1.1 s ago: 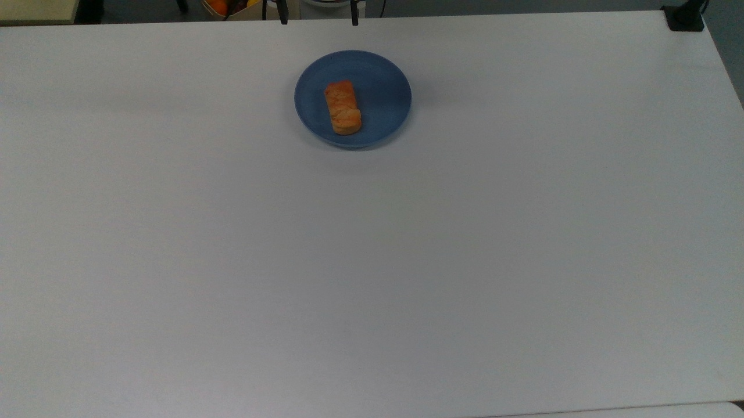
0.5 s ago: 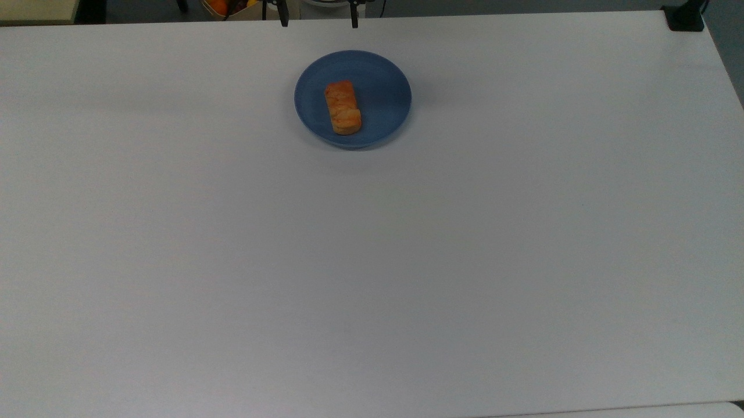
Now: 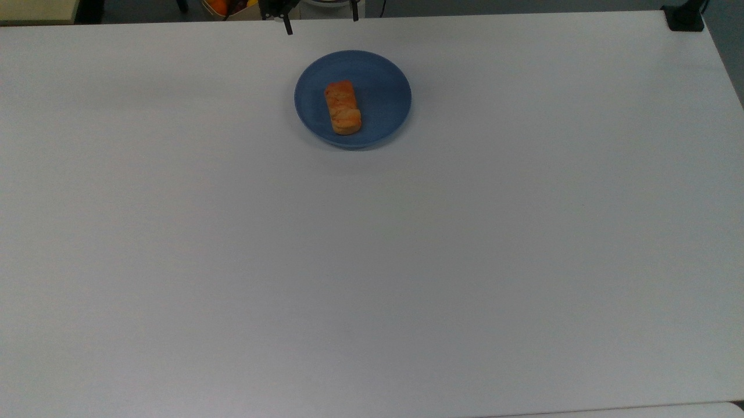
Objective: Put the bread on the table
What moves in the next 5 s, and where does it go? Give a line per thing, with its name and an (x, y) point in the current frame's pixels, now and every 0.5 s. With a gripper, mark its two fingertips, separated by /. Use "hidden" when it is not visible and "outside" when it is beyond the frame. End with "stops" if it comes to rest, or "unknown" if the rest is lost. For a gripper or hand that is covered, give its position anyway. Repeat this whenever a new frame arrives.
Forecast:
golden bread roll: (343, 108) (343, 108) (343, 108) (343, 108) (345, 107) (344, 101) (320, 77) (247, 42) (147, 33) (87, 61) (77, 90)
black robot gripper: (289, 34)/(356, 21) (300, 29)/(359, 11) (293, 65)/(363, 51) (302, 95)/(369, 88) (319, 107)/(364, 103) (330, 103)/(354, 100) (307, 77)/(333, 73) (232, 39)/(261, 36) (130, 29)/(161, 27) (71, 60)/(100, 58) (62, 91)/(90, 88)

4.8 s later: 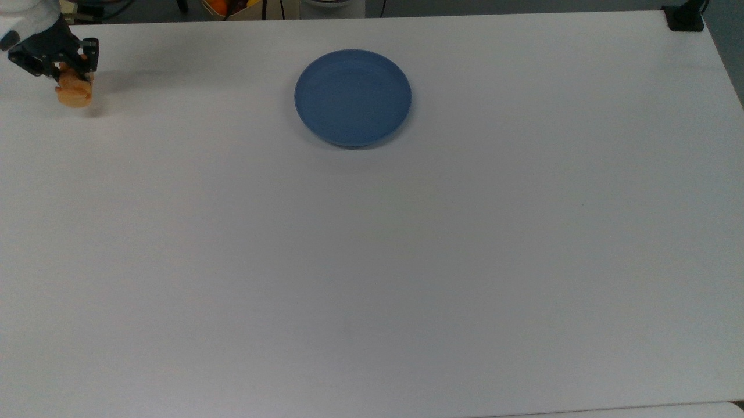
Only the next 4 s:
golden bread roll: (74, 80) (79, 99) stops
black robot gripper: (59, 81)/(88, 79) (63, 100)/(92, 98) (48, 102)/(98, 103) (61, 64)/(121, 70) outside outside (282, 9)/(353, 3) (265, 26)/(338, 17) (254, 30)/(327, 22)

